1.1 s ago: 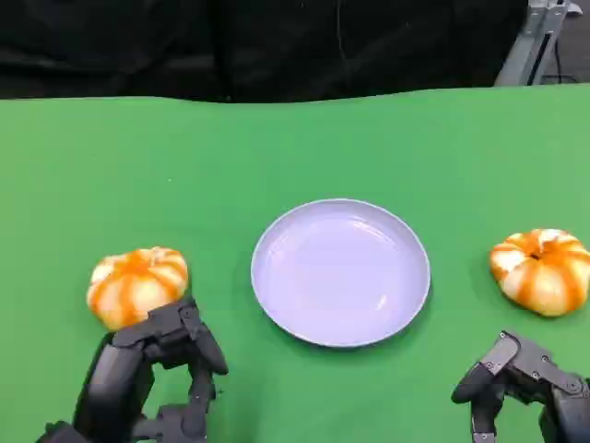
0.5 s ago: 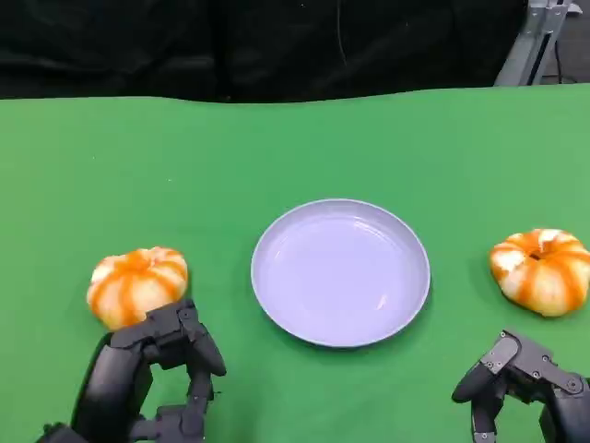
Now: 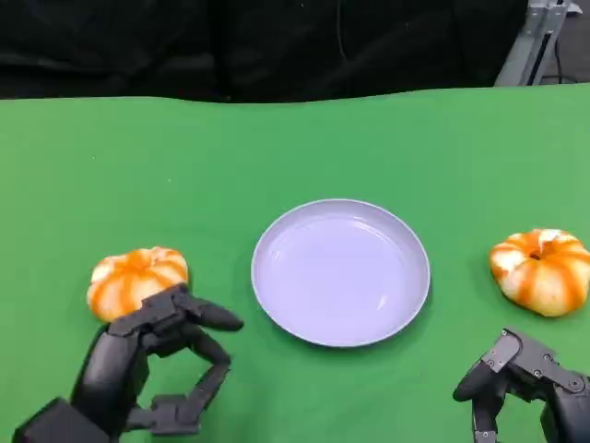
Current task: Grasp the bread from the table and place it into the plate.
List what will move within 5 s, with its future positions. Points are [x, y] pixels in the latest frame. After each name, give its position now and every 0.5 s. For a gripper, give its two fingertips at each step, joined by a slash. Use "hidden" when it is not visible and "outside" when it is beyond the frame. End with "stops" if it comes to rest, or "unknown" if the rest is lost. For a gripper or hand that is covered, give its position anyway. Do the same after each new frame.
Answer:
orange striped bread: [137, 288] [137, 288] [139, 287] [143, 285] [166, 270] [192, 239] [273, 241] [321, 254] [325, 259] [321, 262] [317, 264]
left gripper: [227, 361]/[242, 325] [191, 346]/[201, 242] [166, 325]/[174, 231] [164, 305]/[169, 247] [183, 297]/[190, 251] [203, 264]/[219, 214] [284, 267]/[302, 220] [332, 286]/[351, 218] [331, 292]/[351, 206] [320, 294]/[340, 192] [304, 297]/[324, 191]

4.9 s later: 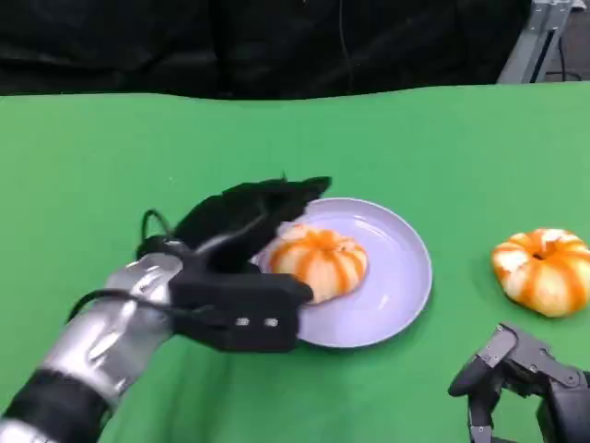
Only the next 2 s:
left gripper: [312, 295]/[331, 181] [272, 306]/[294, 232] [232, 317]/[257, 283] [205, 337]/[232, 331] [199, 357]/[227, 357]

